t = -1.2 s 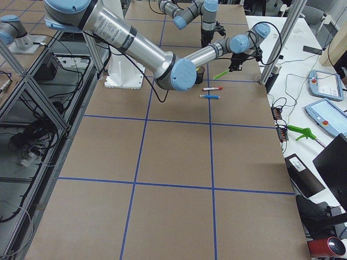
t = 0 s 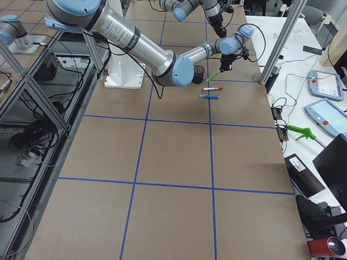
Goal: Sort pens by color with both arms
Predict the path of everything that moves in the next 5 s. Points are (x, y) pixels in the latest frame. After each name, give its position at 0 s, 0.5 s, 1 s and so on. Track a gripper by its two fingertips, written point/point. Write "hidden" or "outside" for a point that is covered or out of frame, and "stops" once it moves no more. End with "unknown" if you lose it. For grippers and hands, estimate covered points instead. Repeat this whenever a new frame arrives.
yellow pen: hidden hidden hidden (233, 48) hidden hidden hidden (216, 74) hidden hidden (216, 74)
robot's left gripper: (224, 42)/(226, 42) (226, 44)/(227, 44) (228, 42)/(229, 42) (229, 42)/(230, 42) (223, 50)/(224, 50) (221, 54)/(222, 54) (219, 51)/(225, 49) (225, 39)/(231, 40) (225, 22)/(229, 27) (227, 0)/(229, 5) outside
robot's right gripper: (219, 70)/(220, 72) (217, 69)/(218, 71) (218, 69)/(220, 75) (226, 74)/(228, 82) (232, 78)/(234, 89) (232, 83)/(234, 95) (231, 83)/(233, 95) (231, 87)/(232, 98) (235, 107)/(234, 120) (216, 148)/(215, 165) (201, 168)/(199, 187)

